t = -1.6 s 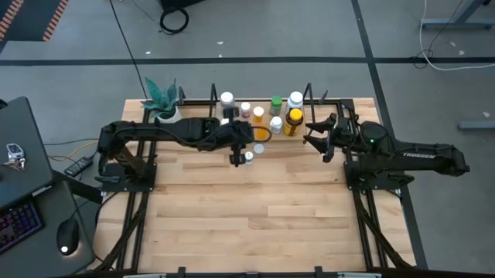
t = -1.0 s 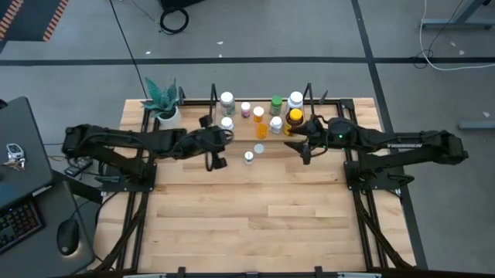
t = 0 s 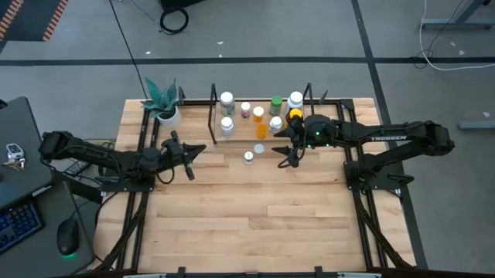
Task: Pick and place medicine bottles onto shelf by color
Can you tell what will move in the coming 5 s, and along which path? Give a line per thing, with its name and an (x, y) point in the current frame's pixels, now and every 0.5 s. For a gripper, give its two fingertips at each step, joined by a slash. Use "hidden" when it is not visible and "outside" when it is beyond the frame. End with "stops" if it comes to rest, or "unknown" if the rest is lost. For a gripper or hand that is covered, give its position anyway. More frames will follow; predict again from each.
white bottle cap: (259, 148) (259, 148) (259, 148) (259, 148) (259, 149) (259, 150) (258, 151) (260, 165) (261, 172) stops
robot's left gripper: (206, 146)/(206, 146) (197, 142)/(197, 142) (202, 161)/(202, 161) (196, 159)/(196, 160) stops
robot's right gripper: (271, 149)/(274, 136) (270, 152)/(272, 139) (265, 164)/(267, 151) (257, 166)/(260, 154) (257, 163)/(260, 151) (255, 160)/(258, 149) (255, 163)/(259, 153) (259, 181)/(261, 170) (258, 179)/(260, 166) stops

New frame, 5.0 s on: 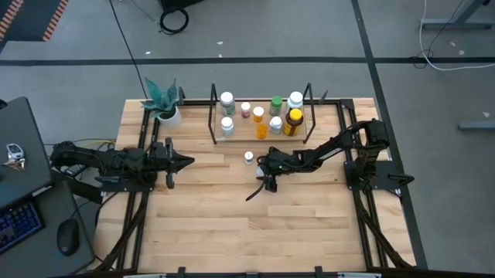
white bottle cap: (261, 172) (261, 180) (261, 188) (261, 194) (261, 199) (261, 199) hidden (261, 193) stops
robot's right gripper: (257, 177)/(259, 165) (258, 172)/(259, 163) (258, 174)/(260, 167) (270, 179)/(271, 170) (263, 206)/(261, 191) (261, 205)/(259, 190) (260, 202)/(259, 190) (260, 194)/(260, 181) (263, 193)/(264, 181) stops

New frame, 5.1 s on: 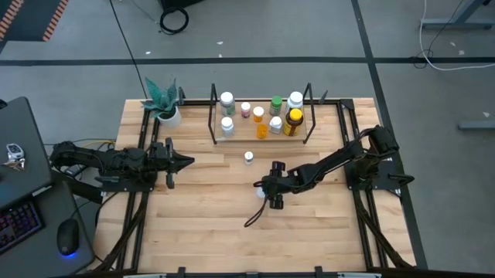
white bottle cap: (261, 192) (262, 194) (262, 195) (262, 195) (260, 194) (254, 193) stops
robot's right gripper: (265, 192)/(266, 180) (264, 194)/(265, 181) (265, 196)/(266, 183) (265, 196)/(266, 183) (262, 197)/(262, 184) (262, 199)/(263, 186) (255, 201)/(254, 187) (249, 196)/(250, 183) (250, 195)/(250, 182) (249, 198)/(248, 185) (245, 197)/(245, 184)

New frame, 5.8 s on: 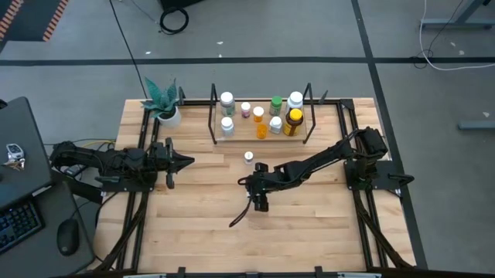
robot's right gripper: (248, 197)/(249, 185) (254, 199)/(254, 184) (251, 197)/(250, 181) (252, 204)/(248, 189) (252, 200)/(249, 188) (251, 199)/(248, 187) (252, 198)/(249, 183) (251, 197)/(248, 184) (252, 195)/(250, 184) (254, 189)/(252, 179) (255, 166)/(253, 155)

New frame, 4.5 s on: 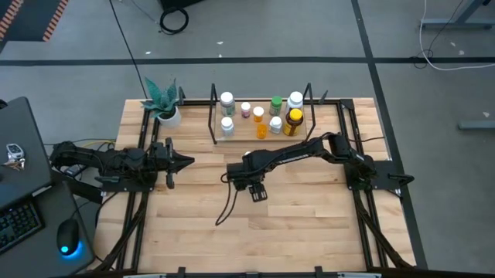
robot's right gripper: (254, 189)/(252, 179) (255, 166)/(253, 155) (258, 142)/(258, 132) (259, 135)/(259, 125) (260, 136)/(261, 126) (261, 134)/(261, 124) (257, 127)/(259, 117) (260, 129)/(262, 120) (258, 133)/(260, 124) stops

